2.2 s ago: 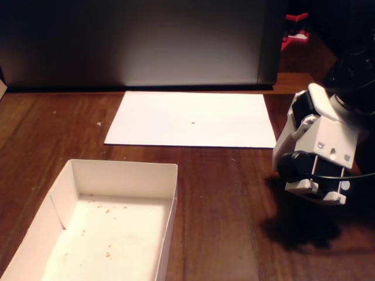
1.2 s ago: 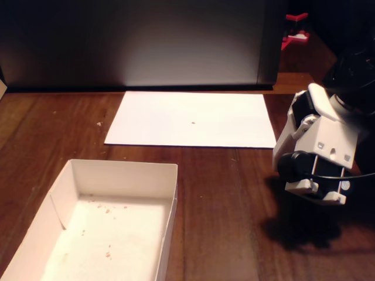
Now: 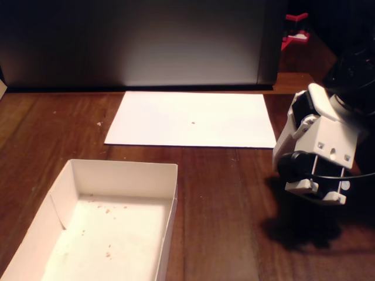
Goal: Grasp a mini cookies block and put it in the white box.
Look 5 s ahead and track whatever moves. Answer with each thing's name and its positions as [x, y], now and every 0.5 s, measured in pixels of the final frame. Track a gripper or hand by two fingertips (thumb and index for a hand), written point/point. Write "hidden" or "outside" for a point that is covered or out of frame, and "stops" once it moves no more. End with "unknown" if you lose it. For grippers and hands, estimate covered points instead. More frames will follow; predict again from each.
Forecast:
mini chocolate chip cookie: hidden [277, 101] [231, 122] stops
human hand: outside [285, 114]/[264, 90] [311, 97]/[295, 80] outside outside outside outside outside outside outside outside
gripper: [287, 181]/[287, 181] [287, 181]/[287, 181] [287, 181]/[287, 181] [287, 181]/[287, 181] [287, 181]/[287, 181] [286, 181]/[286, 181] [247, 161]/[247, 161] [232, 105]/[232, 105] [234, 29]/[234, 29] [257, 56]/[257, 56] [259, 88]/[254, 86]

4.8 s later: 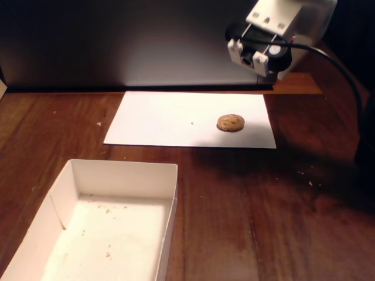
mini chocolate chip cookie: [231, 122] [231, 122] [231, 122] [231, 122] [231, 122] [231, 122] [231, 122] [230, 123] [229, 123] [230, 120] [231, 101]
gripper: [263, 81]/[260, 79] [250, 95]/[242, 91] [242, 114]/[217, 105] [238, 120]/[213, 110] [238, 129]/[210, 119] [241, 134]/[214, 124] [239, 135]/[212, 125] [237, 138]/[212, 129] [234, 138]/[216, 130] [233, 135]/[215, 128] [238, 119]/[219, 111]

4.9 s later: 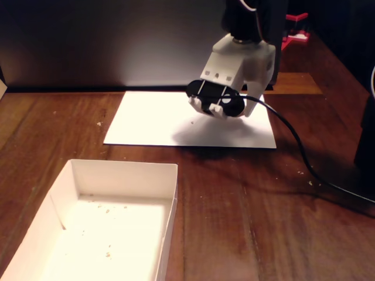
mini chocolate chip cookie: [233, 109] [227, 66] [216, 28] [191, 30] [158, 64] [125, 105] hidden hidden hidden [86, 217] [86, 217]
gripper: [236, 123]/[218, 115] [229, 82]/[209, 72] [210, 38]/[189, 23] [189, 46]/[164, 31] [157, 86]/[127, 72] [134, 126]/[100, 113] [115, 176]/[79, 169] [119, 202]/[86, 198] [112, 198]/[63, 190] [113, 200]/[59, 192] [124, 191]/[124, 191]

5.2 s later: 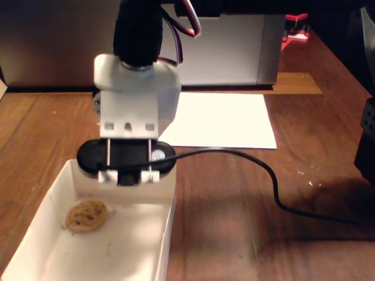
gripper: [128, 182]/[127, 182] [131, 78]/[131, 78] [172, 54]/[171, 54] [187, 43]/[187, 43] [204, 95]/[204, 95] [226, 107]/[226, 107] [255, 131]/[255, 131] [265, 136]/[265, 136] [261, 144]/[261, 143] [265, 153]/[265, 152] [276, 164]/[276, 163]

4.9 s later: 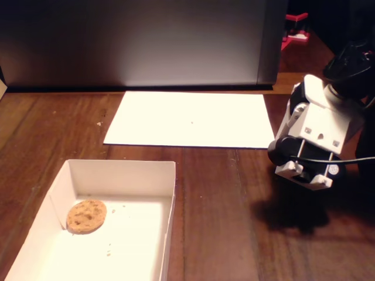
gripper: [275, 163]/[274, 163] [281, 168]/[281, 168] [287, 172]/[286, 171] [287, 175]/[287, 175] [287, 179]/[287, 178] stops

